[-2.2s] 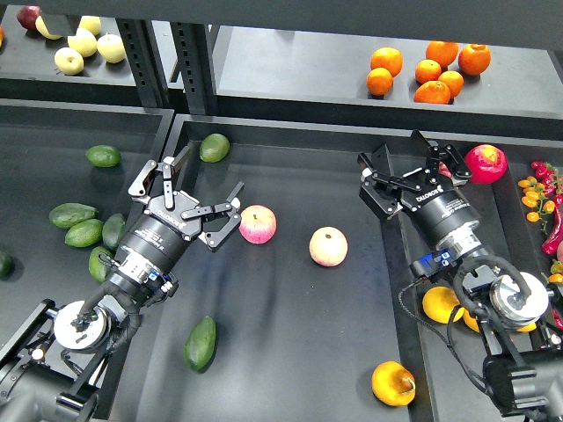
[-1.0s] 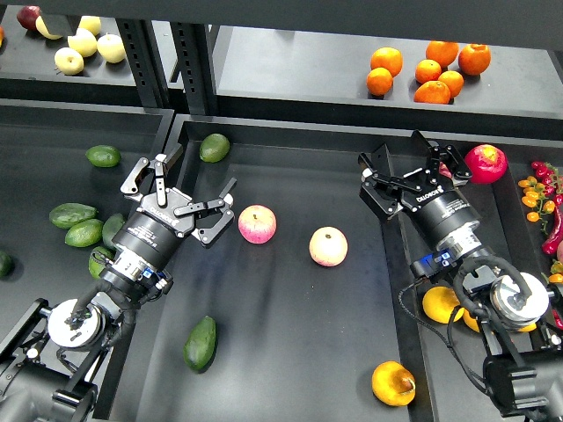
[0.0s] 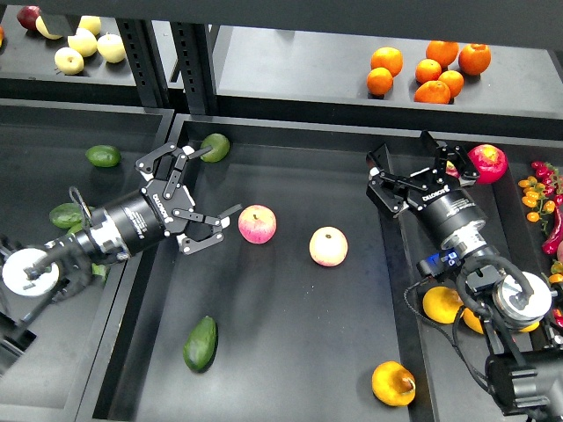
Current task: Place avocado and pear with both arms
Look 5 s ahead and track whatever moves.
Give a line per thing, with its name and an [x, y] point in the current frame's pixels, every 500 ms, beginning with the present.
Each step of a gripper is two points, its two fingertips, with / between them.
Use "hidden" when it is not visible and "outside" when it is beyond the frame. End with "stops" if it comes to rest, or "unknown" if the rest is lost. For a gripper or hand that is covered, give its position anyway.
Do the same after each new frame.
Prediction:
robot's left gripper: [217, 159]/[241, 213] [223, 186]/[217, 241] [215, 221]/[181, 256] [211, 226]/[167, 244] [214, 265]/[169, 274] [221, 304]/[175, 305] [223, 318]/[177, 314] [224, 329]/[179, 323] [213, 332]/[169, 324] [216, 339]/[172, 332] [210, 347]/[176, 342]
robot's right gripper: [423, 147]/[375, 163] [434, 145]/[386, 160] [434, 132]/[385, 147] [433, 116]/[383, 133] [432, 106]/[382, 123] stops

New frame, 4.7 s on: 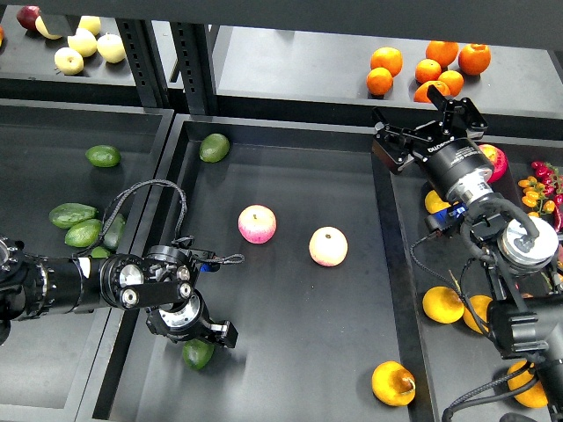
green avocado: [200, 344] [199, 343] [210, 342] [192, 284] [144, 254] [94, 246] [68, 256] [54, 266] [48, 296] [49, 299] [62, 302]
robot's left gripper: [214, 342]/[171, 335] [198, 346]/[185, 344] [206, 345]/[204, 345] [195, 277]/[191, 278] [146, 248]/[142, 249] [95, 241]/[90, 244] [57, 253]/[51, 257] [48, 276]/[39, 281] [44, 293]/[33, 301] [51, 295]/[34, 306] [57, 290]/[27, 311]

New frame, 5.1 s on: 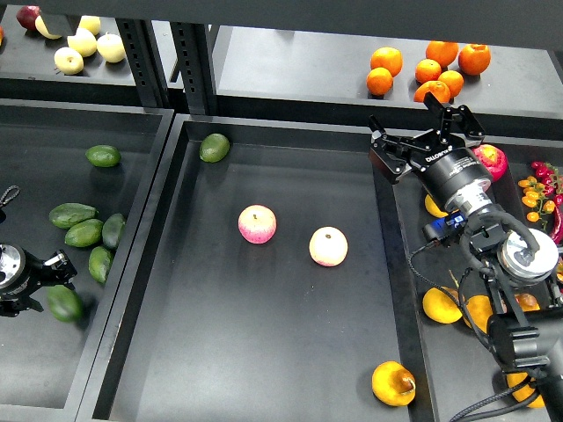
robot's left gripper: [59, 288]/[27, 310] [69, 270]/[26, 300] [64, 175]/[45, 219] [83, 138]/[89, 186] [136, 137]/[159, 180] [199, 166]/[230, 201] [199, 174]/[235, 205] [192, 196]/[231, 227] [187, 205]/[226, 236] stops
robot's right gripper: [428, 110]/[377, 128] [427, 111]/[377, 129] [426, 123]/[376, 140] [426, 132]/[377, 149] [409, 134]/[361, 156] [400, 150]/[355, 179] [404, 174]/[374, 218] [393, 199]/[386, 252] [370, 224]/[388, 274] [371, 291]/[410, 323] [375, 324]/[419, 348]

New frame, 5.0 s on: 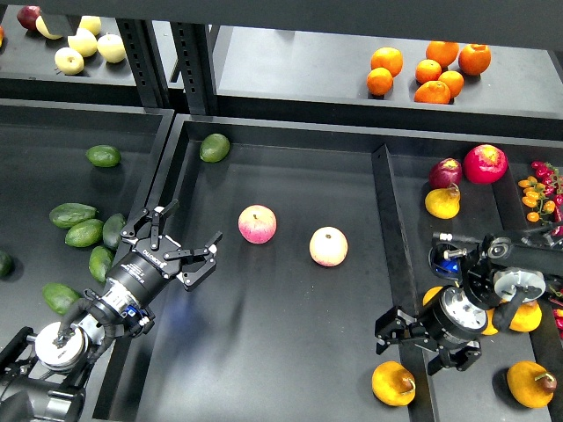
yellow pear: [393, 383] [393, 383] [393, 383] [393, 383] [393, 377] [401, 331] [407, 295] [455, 335] [469, 368] [468, 373] [464, 375]
robot's left gripper: [187, 208]/[226, 238] [189, 208]/[227, 239] [189, 208]/[227, 239] [190, 210]/[228, 241] [190, 210]/[228, 242] [189, 213]/[228, 244] [190, 215]/[229, 246] [190, 218]/[228, 249] stops
robot's right gripper: [374, 323]/[418, 347] [387, 344]/[432, 363] [390, 354]/[430, 372] [391, 361]/[416, 373] [396, 362]/[408, 369] [382, 307]/[394, 315] [434, 274]/[445, 283] [465, 312]/[477, 322] [474, 346]/[487, 356] [472, 354]/[488, 366] [459, 344]/[495, 372]

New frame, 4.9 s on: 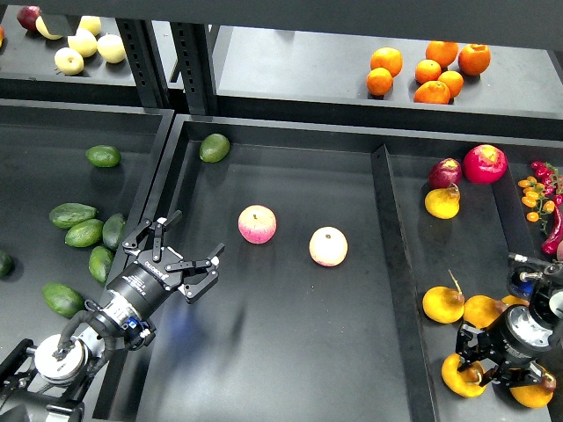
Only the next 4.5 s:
robot's left gripper: [190, 220]/[228, 252] [190, 221]/[228, 252] [193, 224]/[230, 255] [194, 216]/[231, 247] [195, 207]/[233, 239] [196, 204]/[234, 237] [197, 203]/[235, 235] [196, 204]/[234, 236] [196, 202]/[234, 235] [190, 197]/[230, 228]
robot's right gripper: [461, 346]/[492, 370] [468, 340]/[512, 373] [466, 294]/[495, 340] [468, 192]/[461, 244] [457, 163]/[427, 207] [425, 137]/[381, 166] [409, 183]/[366, 202] [409, 220]/[366, 238] [396, 219]/[354, 240] [393, 201]/[349, 224]

